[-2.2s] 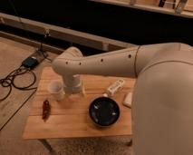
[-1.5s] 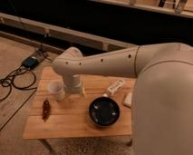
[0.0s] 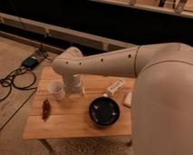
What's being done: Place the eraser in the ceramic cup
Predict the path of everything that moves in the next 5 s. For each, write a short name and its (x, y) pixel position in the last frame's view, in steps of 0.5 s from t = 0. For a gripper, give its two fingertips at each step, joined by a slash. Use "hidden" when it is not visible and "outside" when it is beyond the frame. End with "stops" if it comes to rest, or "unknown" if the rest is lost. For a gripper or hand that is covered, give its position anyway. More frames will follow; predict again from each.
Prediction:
robot's right gripper: (67, 102)/(86, 100) (75, 95)/(92, 93) (85, 84)/(101, 85) (91, 78)/(105, 79) (95, 74)/(108, 76) (98, 72)/(110, 74) (99, 72)/(112, 74) (100, 73)/(112, 75) (100, 73)/(112, 74) (102, 74)/(114, 75) (105, 74)/(117, 76)

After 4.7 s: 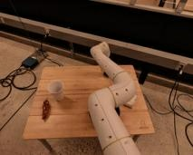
robot's right gripper: (104, 74)/(115, 76) (106, 73)/(118, 76) (107, 72)/(119, 75) (107, 72)/(119, 75) (105, 71)/(117, 74) (105, 72)/(116, 74) (109, 74)/(113, 74) (111, 75)/(112, 75) (111, 75)/(111, 76) (109, 75)/(110, 75) (107, 75)/(108, 75)

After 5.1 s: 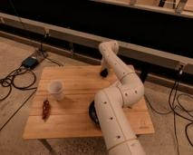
black eraser: (105, 72) (104, 76) (103, 78) (102, 81) (101, 82) (100, 82) (100, 83) (101, 82) (100, 81) (96, 79) (90, 79)
robot's right gripper: (106, 75)/(107, 75) (106, 78)/(107, 79) (105, 82)/(106, 82) (104, 84)/(105, 84) (103, 85)/(104, 85) (102, 86)/(103, 86) (102, 86)/(103, 86) (104, 85)/(105, 85) (102, 84)/(103, 84) (99, 83)/(100, 83) (92, 81)/(93, 81)

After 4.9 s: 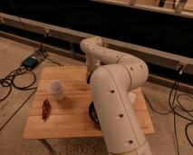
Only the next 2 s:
black eraser: (91, 79) (84, 81) (77, 79) (71, 81) (62, 85)
robot's right gripper: (94, 81)/(95, 81) (86, 83)/(87, 83) (79, 83)/(81, 83) (72, 82)/(73, 81) (64, 88)/(65, 88)

